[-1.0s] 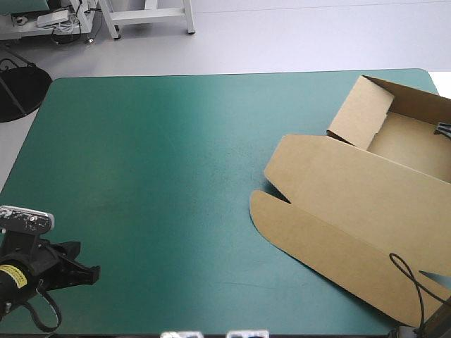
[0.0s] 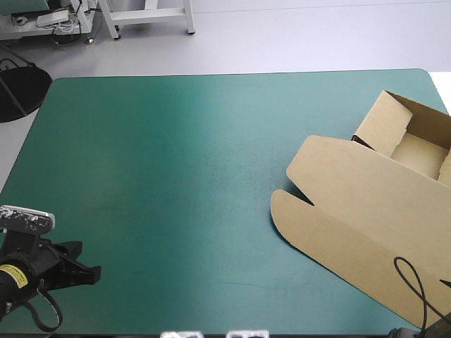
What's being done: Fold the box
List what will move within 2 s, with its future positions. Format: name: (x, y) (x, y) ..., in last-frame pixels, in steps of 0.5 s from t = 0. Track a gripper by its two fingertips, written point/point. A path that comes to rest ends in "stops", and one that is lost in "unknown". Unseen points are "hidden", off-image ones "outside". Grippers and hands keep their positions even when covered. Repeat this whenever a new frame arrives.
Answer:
left gripper: (81, 246)/(100, 272) (86, 256)/(104, 287) (86, 275)/(103, 312) (86, 284)/(103, 323) (87, 287)/(104, 325)
right gripper: outside (381, 167)/(417, 151) (369, 231)/(396, 213) (359, 291)/(380, 265) (356, 308)/(378, 277)

